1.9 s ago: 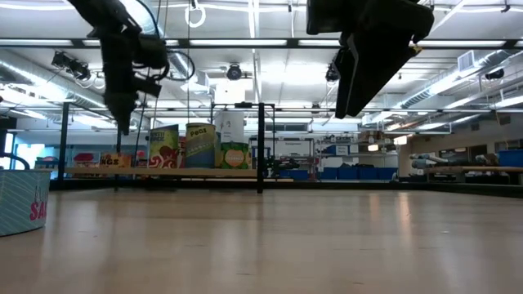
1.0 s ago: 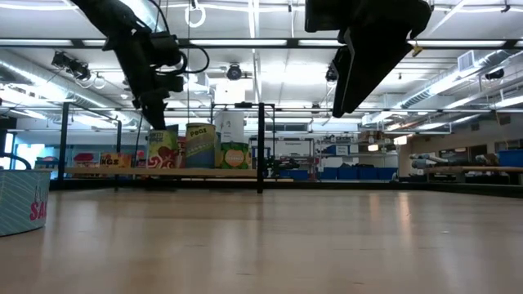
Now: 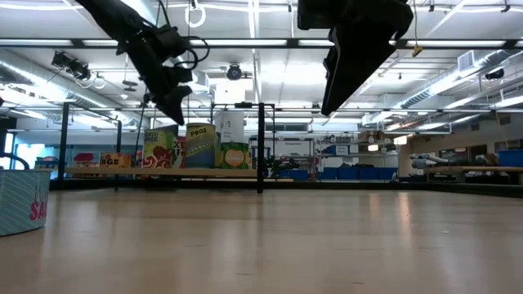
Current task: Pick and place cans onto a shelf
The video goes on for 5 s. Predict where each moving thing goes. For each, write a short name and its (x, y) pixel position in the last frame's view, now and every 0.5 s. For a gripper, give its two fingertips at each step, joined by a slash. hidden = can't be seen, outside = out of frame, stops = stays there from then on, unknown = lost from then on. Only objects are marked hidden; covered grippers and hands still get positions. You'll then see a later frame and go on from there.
light blue salmon can: (7, 203) (7, 203) (7, 203) (7, 203) (7, 203) (7, 203) (7, 203) (7, 203) (7, 203) (7, 194) (10, 173)
robot's left gripper: (183, 124)/(184, 124) (177, 139)/(177, 140) (178, 137)/(178, 137) (175, 140)/(175, 140) (178, 124)/(179, 124) (184, 63)/(184, 63) (101, 41)/(101, 41) outside (35, 97)/outside (40, 166)/outside (71, 198)/outside
robot's right gripper: (330, 110)/(325, 114) (331, 110)/(326, 114) (332, 110)/(326, 114) (332, 110)/(326, 114) (335, 112)/(326, 114) (311, 88)/(303, 90) (345, 95)/(331, 101) (353, 99)/(339, 105) (352, 99)/(338, 104) stops

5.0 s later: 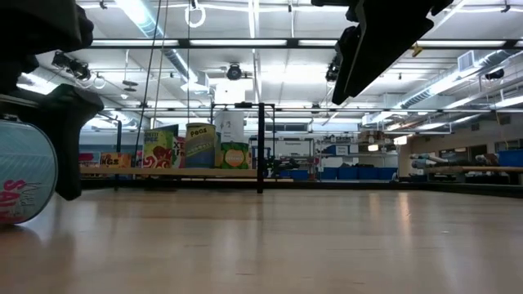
light blue salmon can: (10, 171) (68, 127) (175, 15) hidden hidden hidden (239, 23) (205, 103) (180, 167) (183, 180) (182, 194)
robot's left gripper: (73, 197)/outside (103, 137)/(68, 140) outside outside outside outside outside (145, 51)/outside (144, 63)/(132, 14) (143, 70)/(135, 24) (146, 118)/(136, 92)
robot's right gripper: (348, 97)/(336, 104) (331, 93)/(325, 94) (255, 12)/(259, 31) outside outside outside (249, 32)/(249, 21) (218, 152)/(213, 130) (209, 189)/(199, 164) (214, 208)/(194, 170) (270, 172)/(243, 147)

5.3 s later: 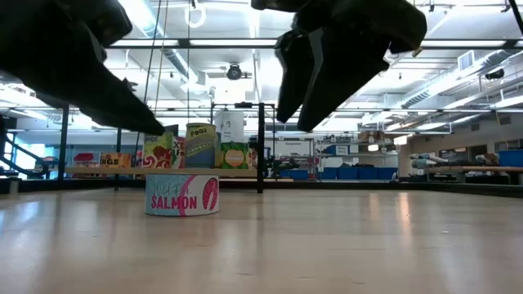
light blue salmon can: (182, 194) (182, 194) (182, 194) (182, 194) (182, 194) (185, 195) (185, 195) (177, 196) (170, 196) (158, 170) (145, 126)
robot's left gripper: (163, 131)/(150, 116) (179, 108)/(166, 98) (190, 117)/(170, 89) (202, 158)/(185, 149) (202, 180)/(183, 182) (198, 186)/(185, 186) (197, 188)/(179, 189) (185, 196)/(168, 190) (191, 193)/(170, 193) (189, 195)/(164, 199) (169, 113)/(149, 104)
robot's right gripper: (300, 132)/(280, 122) (345, 140)/(321, 128) (397, 145)/(368, 131) (435, 170)/(395, 151) (430, 173)/(390, 154) (422, 173)/(384, 154) (418, 173)/(382, 155) (423, 174)/(386, 157) (423, 174)/(387, 156) (425, 174)/(389, 156) (412, 132)/(382, 123)

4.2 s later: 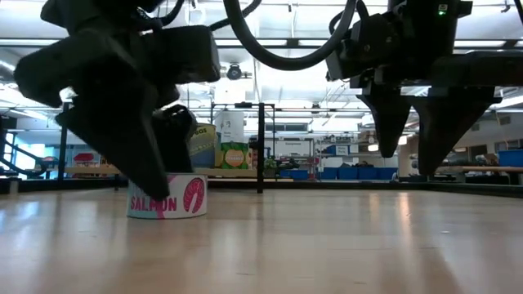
light blue salmon can: (167, 196) (153, 153) (139, 109) (127, 81) (131, 111) (136, 118) (138, 131) (141, 134) (139, 147) (136, 155) (134, 155)
robot's left gripper: (190, 194)/(161, 199) (188, 188)/(161, 190) (138, 93)/(123, 85) (134, 82)/(130, 84) (137, 110)/(130, 113) (141, 119)/(137, 121) (143, 137)/(147, 138) (143, 137)/(151, 136) (140, 150)/(148, 151) (134, 157)/(141, 159) (133, 156)/(139, 160)
robot's right gripper: (424, 174)/(387, 156) (429, 166)/(392, 150) (403, 124)/(373, 115) (364, 134)/(343, 124) (375, 125)/(358, 119) (373, 128)/(365, 122) (377, 142)/(367, 136) (387, 153)/(377, 146) stops

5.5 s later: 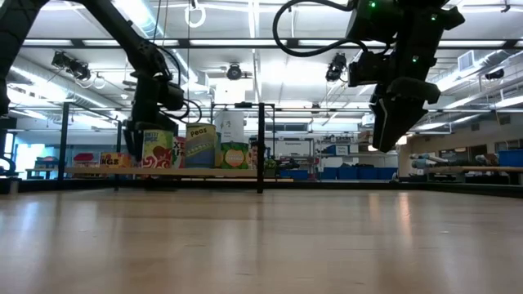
robot's left gripper: (132, 156)/(138, 160) (129, 148)/(135, 154) (126, 149)/(134, 151) (140, 151)/(140, 152) (144, 150)/(144, 150) (136, 146)/(136, 146) (174, 92)/(174, 92) (192, 44)/(192, 42) (199, 54)/(198, 52) (176, 22)/(175, 21) (166, 47)/(165, 46)
robot's right gripper: (382, 151)/(375, 147) (382, 151)/(375, 147) (382, 151)/(375, 147) (381, 151)/(375, 147) (382, 151)/(376, 147) (378, 144)/(372, 142) (323, 85)/(322, 92) (297, 46)/(295, 58) (314, 54)/(310, 70) (351, 49)/(345, 66) (386, 49)/(379, 61)

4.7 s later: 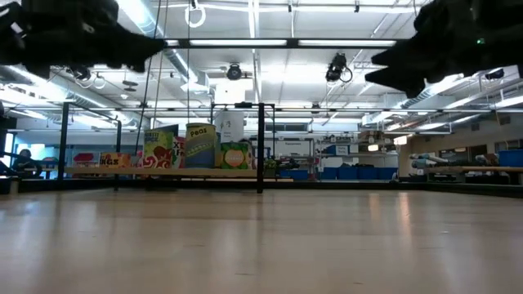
robot's left gripper: (167, 43)/(166, 41) (158, 34)/(157, 33) (137, 36)/(135, 35) (139, 52)/(137, 50) (133, 64)/(131, 63) (138, 74)/(136, 73) stops
robot's right gripper: (368, 64)/(363, 79) (395, 49)/(388, 60) (396, 59)/(390, 67) (394, 90)/(392, 95) (409, 77)/(408, 77) (408, 79)/(408, 79) (406, 80)/(404, 82) stops

